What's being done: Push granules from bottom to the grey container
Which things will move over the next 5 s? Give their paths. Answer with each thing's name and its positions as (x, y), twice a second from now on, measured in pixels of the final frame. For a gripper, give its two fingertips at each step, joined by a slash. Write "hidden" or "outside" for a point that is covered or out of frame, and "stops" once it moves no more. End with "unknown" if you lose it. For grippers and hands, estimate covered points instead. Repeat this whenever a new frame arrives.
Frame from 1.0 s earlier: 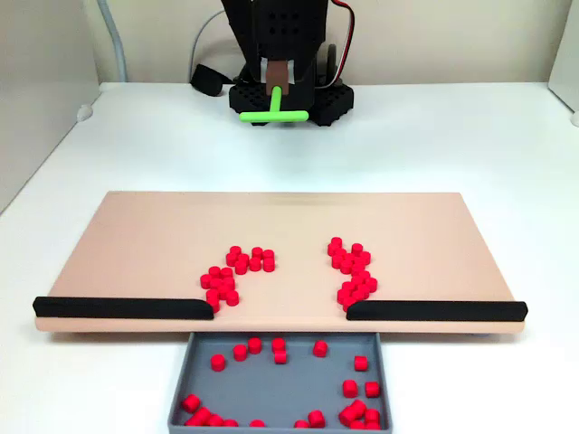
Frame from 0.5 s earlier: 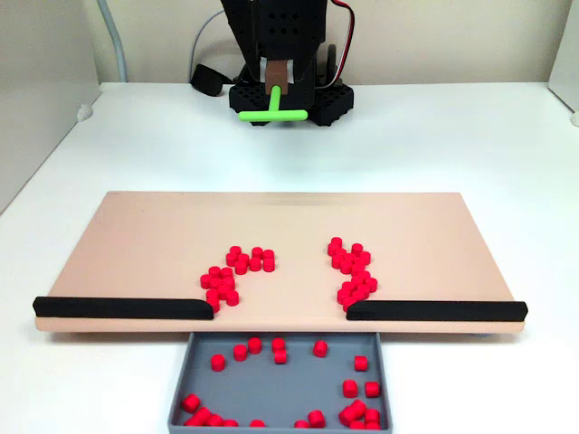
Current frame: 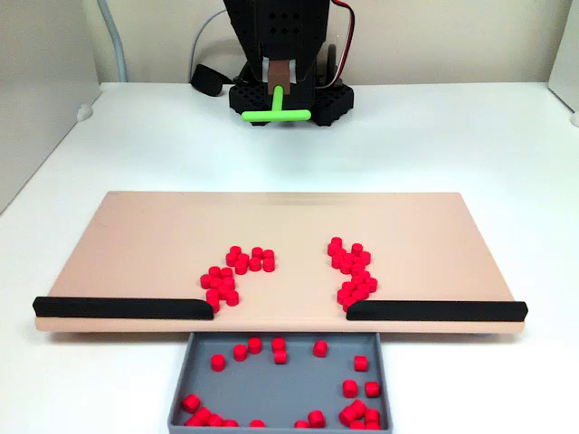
green T-shaped pusher with brown handle: (278, 91) (281, 92) (284, 92) (289, 97) (295, 102) (291, 120) (279, 147) (277, 184) (284, 199) (286, 205) (283, 209)
black robot gripper: (265, 75)/(294, 76) (268, 75)/(297, 76) (270, 76)/(299, 76) (274, 80)/(303, 80) (279, 84)/(308, 84) (275, 101)/(304, 101) (265, 127)/(292, 127) (263, 165)/(290, 165) (271, 179)/(299, 179) (274, 184)/(300, 184) (271, 189)/(298, 189)

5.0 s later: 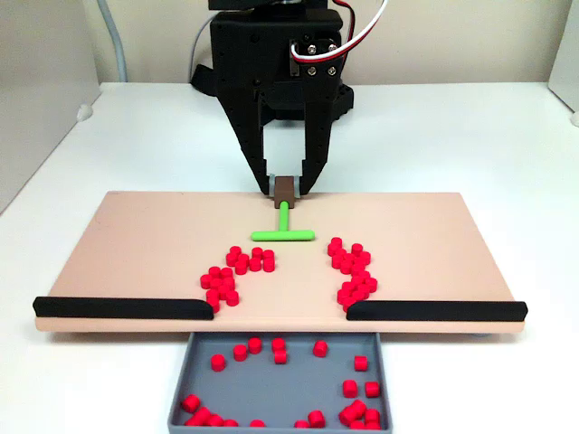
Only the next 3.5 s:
green T-shaped pusher with brown handle: (283, 209) (284, 213) (282, 229) (274, 271) (263, 295) (261, 253) (277, 154) (287, 95)
red granule: (257, 253) (257, 253) (255, 266) (245, 340) (194, 393) stops
red granule: (269, 256) (269, 256) (267, 266) (260, 344) (267, 398) stops
red granule: (255, 264) (255, 264) (252, 273) (237, 291) (234, 295) stops
red granule: (269, 265) (269, 265) (269, 273) (274, 333) (336, 354) (359, 346) stops
red granule: (280, 357) (280, 357) (280, 357) (284, 359) (276, 407) stops
black robot gripper: (271, 189)/(298, 189) (271, 193)/(298, 193) (269, 207)/(297, 207) (260, 243)/(291, 243) (250, 265)/(283, 265) (249, 225)/(282, 226) (264, 133)/(294, 134) (272, 79)/(301, 79)

